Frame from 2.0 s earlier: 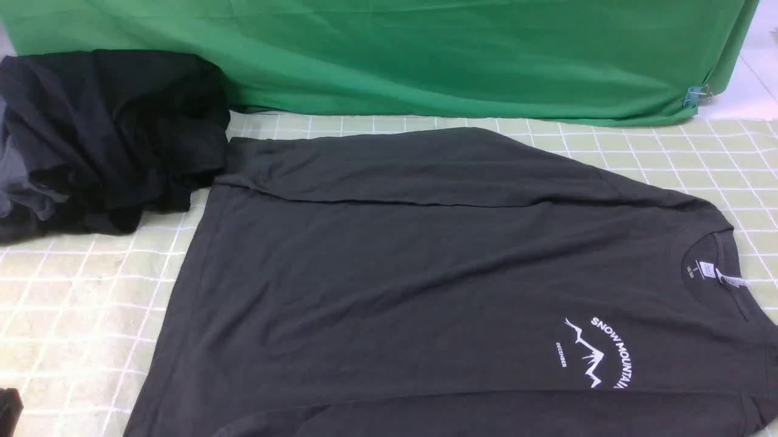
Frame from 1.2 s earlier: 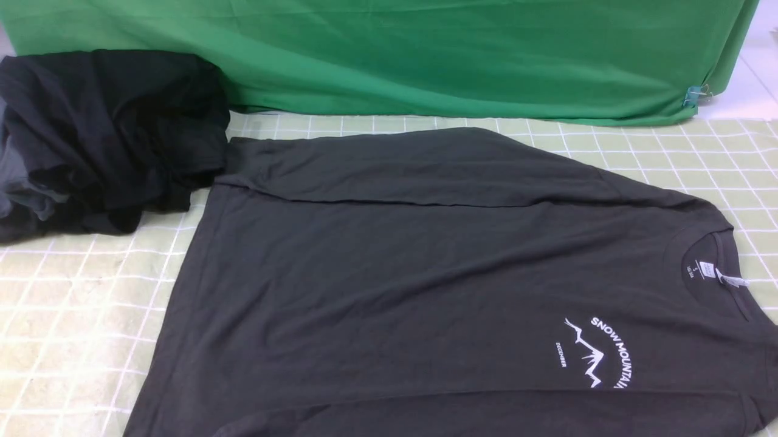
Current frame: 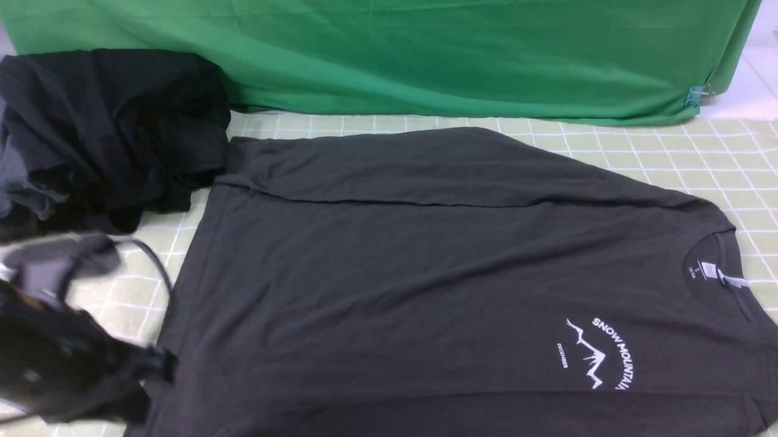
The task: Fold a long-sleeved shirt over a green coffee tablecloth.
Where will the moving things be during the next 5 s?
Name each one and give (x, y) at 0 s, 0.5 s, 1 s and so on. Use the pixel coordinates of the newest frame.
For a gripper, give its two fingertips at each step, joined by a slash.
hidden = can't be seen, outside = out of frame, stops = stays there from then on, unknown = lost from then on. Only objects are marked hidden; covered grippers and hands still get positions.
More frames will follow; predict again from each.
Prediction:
dark grey long-sleeved shirt: (440, 303) (440, 303) (440, 303) (432, 300) (425, 297) (425, 297) (427, 300) (436, 309) stops
robot's left gripper: (136, 405)/(136, 405) (164, 432)/(182, 434) outside (208, 306)/(210, 306) (201, 189)/(202, 190) (206, 212)/(208, 212) (212, 219)/(214, 220) (208, 237)/(210, 237) (211, 236)/(223, 238) (214, 193)/(253, 190) (224, 192)/(257, 189)
robot's right gripper: outside (720, 315)/(721, 315) (685, 305)/(687, 305) (683, 307)/(687, 307) (632, 370)/(650, 362) (558, 428)/(591, 406) (552, 434)/(556, 432) outside outside outside outside/(635, 421)

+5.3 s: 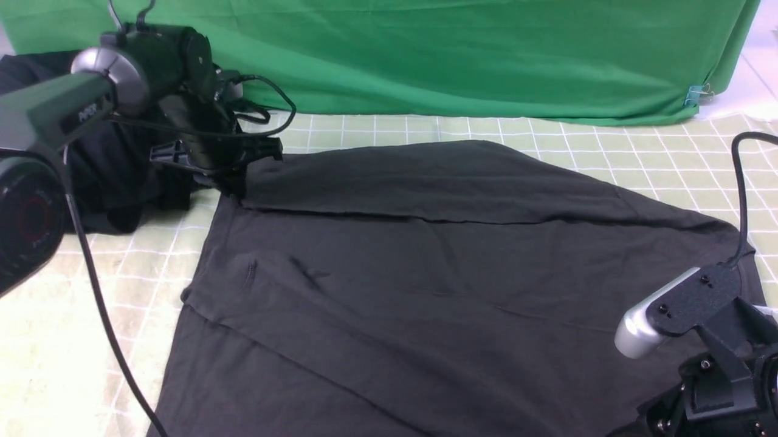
dark grey long-sleeved shirt: (438, 311) (438, 311) (438, 316) (438, 318) (438, 319) (438, 319) (436, 323) (432, 332) (429, 338) (427, 321) (425, 286)
robot's left gripper: (236, 191)/(241, 191) (241, 182)/(244, 182) (208, 228)/(212, 228) (186, 336)/(190, 336) (145, 369)/(196, 365) outside outside outside outside (90, 239)/(96, 239) (172, 154)/(176, 154)
robot's right gripper: outside/(635, 421) (604, 431)/(635, 413) (623, 312)/(659, 296) (613, 322)/(648, 308) (613, 322)/(648, 308) (615, 327)/(650, 313) (628, 423)/(658, 399) outside outside (579, 312)/(581, 311) (533, 181)/(535, 180)

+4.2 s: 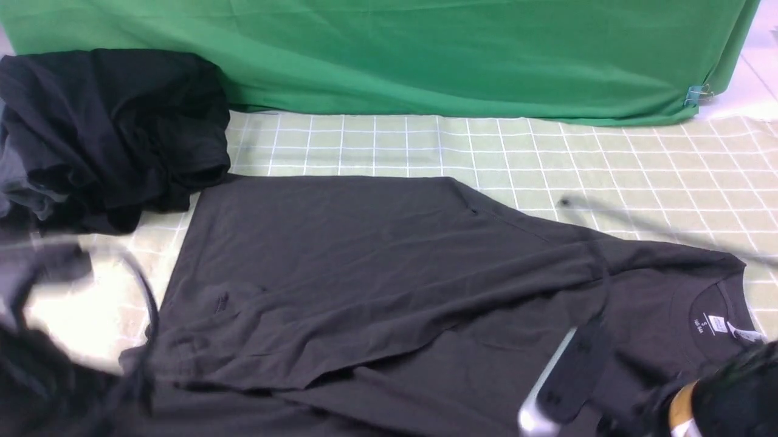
dark grey long-sleeved shirt: (428, 342) (426, 307) (424, 272) (423, 251) stops
robot's left gripper: outside (121, 180)/(126, 180) (191, 155)/(194, 155) (185, 150)/(207, 149) (190, 123)/(203, 123) (242, 237)/(242, 237) (233, 297)/(233, 297) (233, 297)/(233, 297) (233, 297)/(233, 297) (213, 257)/(214, 257) (227, 304)/(228, 304)
robot's right gripper: outside (571, 226)/(573, 224) (513, 178)/(515, 177) (489, 182)/(510, 171) (552, 125)/(560, 121) (701, 256)/(709, 256) (667, 288)/(699, 286) (697, 270)/(699, 270) (704, 234)/(712, 233) (741, 216)/(751, 216) (732, 278)/outside

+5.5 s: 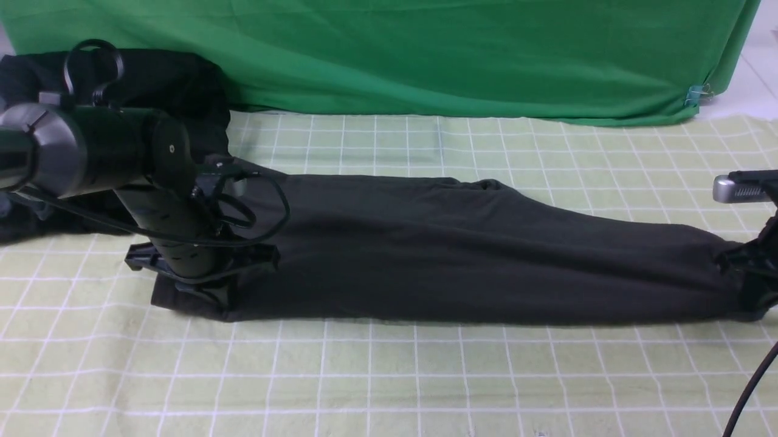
robot's left gripper: (228, 306)/(229, 306) (214, 301)/(215, 301) (246, 217)/(246, 217) (239, 280)/(239, 280) (232, 283)/(233, 283) (186, 254)/(187, 254) (200, 221)/(201, 221) (193, 235)/(194, 235) stops
robot's right gripper: (745, 310)/(749, 310) (775, 321)/outside (676, 216)/(689, 217) (499, 199)/(500, 198) (495, 198)/(497, 198) (727, 131)/(730, 131) (592, 119)/(617, 119) (440, 204)/(468, 187) (453, 177)/(454, 177) (431, 189)/(451, 175) (438, 191)/(439, 190)

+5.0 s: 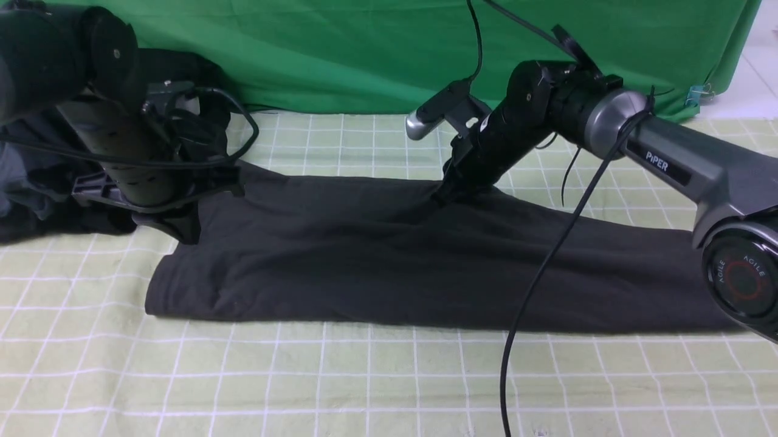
dark grey long-sleeved shirt: (438, 256) (435, 250) (433, 251) (433, 251) (433, 251) (442, 249) (489, 236) (428, 244) (402, 252) stops
robot's left gripper: (193, 234)/(194, 234) (193, 236)/(193, 236) (187, 206)/(188, 206) (199, 245)/(200, 245) (198, 328)/(199, 328) (173, 261)/(174, 261) (118, 243)/(118, 243) (117, 245)/(118, 245) (129, 246)/(129, 246) (166, 229)/(166, 229) (271, 235)/(295, 230)
robot's right gripper: (438, 191)/(439, 190) (441, 160)/(442, 159) (538, 97)/(551, 89) (753, 242)/outside (708, 286)/(759, 295) (760, 283)/(762, 284) (767, 129)/(769, 129) (443, 91)/(445, 91) (288, 215)/(303, 216) (415, 140)/(436, 133) (582, 168)/(582, 168)

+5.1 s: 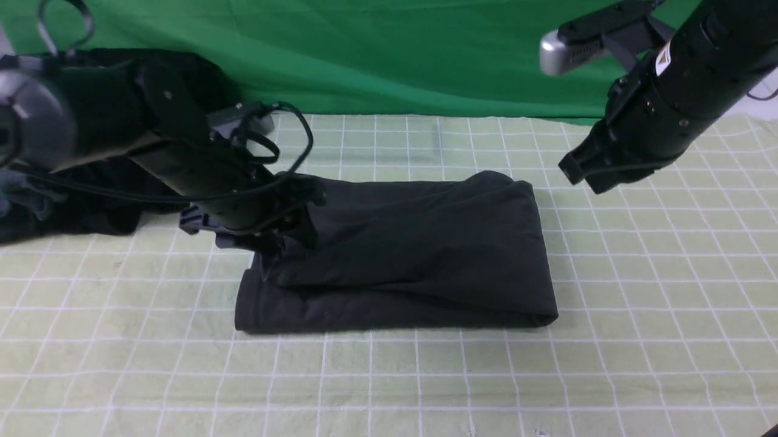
robot's left gripper: (280, 248)/(313, 242) (300, 259)/(302, 258) (283, 220)/(284, 220) (248, 225)/(280, 225) (276, 176)/(302, 173) (277, 242)/(277, 242) (260, 189)/(260, 189) (48, 126)/(49, 126) outside outside outside
robot's right gripper: (582, 180)/(583, 179) (576, 180)/(577, 180) (575, 179)/(577, 179) (572, 175)/(575, 174) (570, 175)/(574, 174) (538, 202)/(542, 201) (560, 162)/(562, 162) outside outside outside outside

